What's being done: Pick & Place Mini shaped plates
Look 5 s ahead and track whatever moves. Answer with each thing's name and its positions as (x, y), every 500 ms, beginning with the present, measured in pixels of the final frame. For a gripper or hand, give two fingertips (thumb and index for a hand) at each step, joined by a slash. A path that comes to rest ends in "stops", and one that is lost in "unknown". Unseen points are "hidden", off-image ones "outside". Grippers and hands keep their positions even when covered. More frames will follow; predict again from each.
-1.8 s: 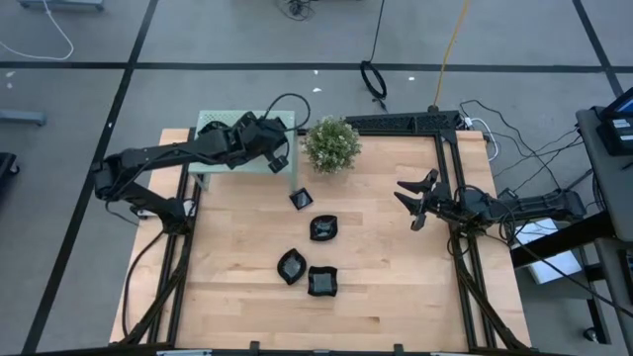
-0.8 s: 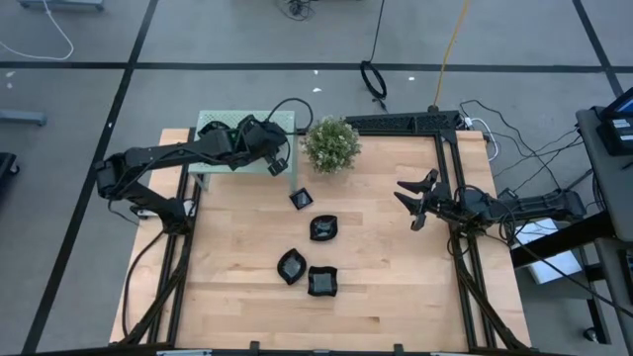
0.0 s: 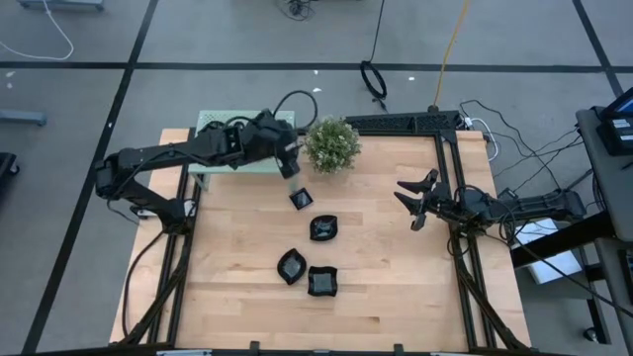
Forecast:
black leaf-shaped plate: (323, 227) (323, 227) (323, 227) (323, 227) (324, 227) (324, 215) (307, 167) (277, 147) (252, 136) (244, 127) (242, 120)
robot's left gripper: (296, 132)/(302, 145) (316, 174)/(322, 185) (317, 219)/(319, 232) (321, 232)/(322, 244) (325, 231)/(326, 238) (331, 231)/(331, 232) (309, 161)/(309, 161) (259, 124)/(259, 124) (232, 135)/(232, 135) (220, 129)/(221, 128) (218, 121)/(221, 120)

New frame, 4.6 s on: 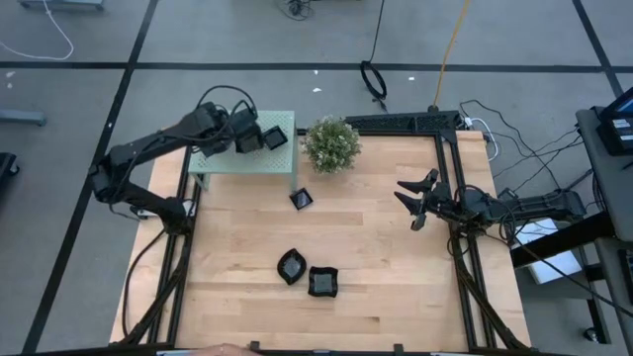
black leaf-shaped plate: (242, 125) (242, 119) (248, 122) (227, 127) (216, 129) (217, 129) (216, 131) (215, 133) hidden (215, 133) (215, 133)
human hand: (216, 354)/(190, 353) (214, 354)/(181, 353) outside (206, 354)/(188, 352) (203, 353)/(186, 347) (208, 354)/(196, 351) outside outside outside outside outside
robot's left gripper: (218, 127)/(219, 126) (218, 120)/(221, 118) (248, 112)/(253, 113) (232, 122)/(238, 123) (223, 126)/(228, 128) (234, 126)/(238, 128) (226, 139)/(230, 142) (221, 133)/(225, 135) (248, 146)/(251, 149) (280, 173)/(283, 175) (278, 240)/(281, 244)

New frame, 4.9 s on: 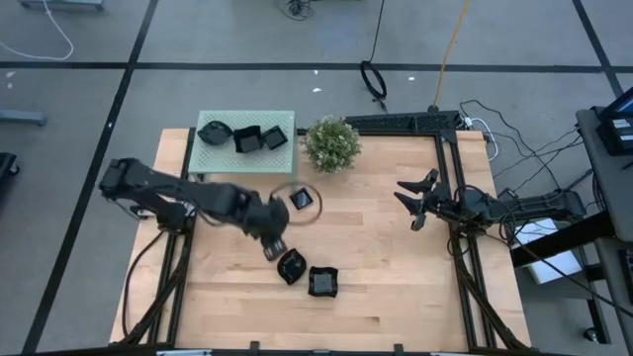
black leaf-shaped plate: (292, 266) (292, 266) (292, 266) (292, 266) (286, 263) (281, 210) (259, 182) (236, 155) (213, 128) stops
robot's left gripper: (278, 232)/(281, 237) (276, 248)/(282, 257) (280, 249)/(287, 259) (283, 249)/(288, 259) (282, 252)/(282, 252) (276, 202)/(276, 202) (250, 138)/(250, 138) (227, 120)/(228, 119) (198, 117)/(198, 117) (196, 119)/(197, 119) (203, 119)/(204, 119)

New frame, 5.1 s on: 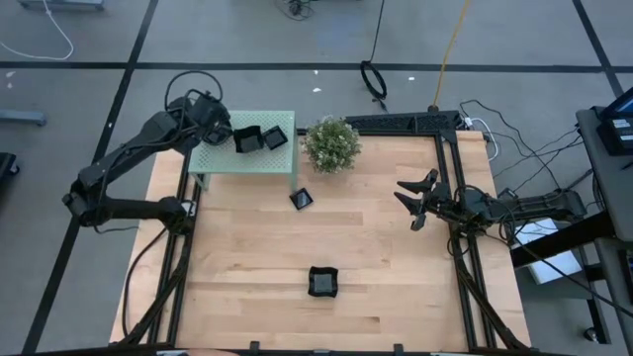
black wavy square plate: (322, 281) (322, 281) (322, 281) (322, 281) (322, 281) (322, 281) (322, 281) (322, 281) (328, 214) (303, 143) (266, 132)
robot's left gripper: (203, 119)/(204, 119) (201, 122)/(204, 120) (217, 116)/(229, 111) (270, 129)/(280, 133) (314, 202)/(317, 215) (328, 256)/(327, 271) (322, 263)/(322, 276) (322, 272)/(322, 273) (337, 212)/(337, 212) (288, 128)/(289, 128) (248, 129)/(248, 129)

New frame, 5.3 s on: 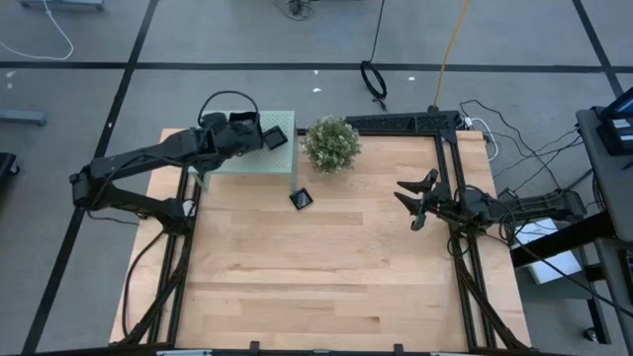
black wavy square plate: (244, 126) (247, 132) (249, 137) stops
robot's left gripper: (237, 130)/(237, 130) (241, 134)/(242, 134) (239, 131)/(246, 130) (256, 124)/(265, 128) (299, 148)/(306, 155) (315, 187)/(320, 195) (302, 207)/(306, 215) (301, 201)/(307, 208) (302, 202)/(308, 208) (308, 215)/(309, 215) (321, 209)/(322, 210)

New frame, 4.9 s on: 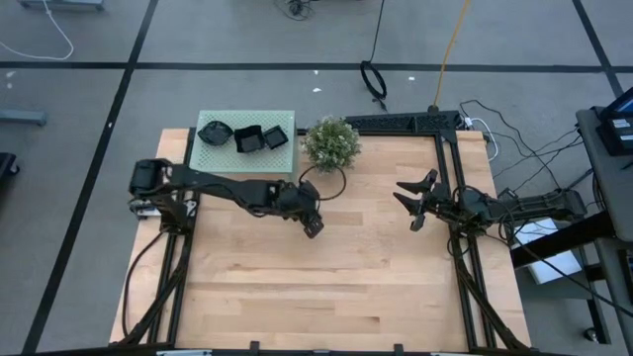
small black square plate: hidden hidden hidden hidden hidden hidden hidden (319, 152) (285, 120) (276, 129) (275, 132)
robot's left gripper: (318, 213)/(318, 213) (315, 214)/(315, 216) (299, 222)/(295, 230) (303, 224)/(299, 228) (309, 219)/(305, 225) (311, 221)/(310, 222) (321, 214)/(321, 214) (325, 152)/(325, 152) (287, 126)/(287, 127) (280, 134)/(280, 134) (277, 138)/(277, 138)

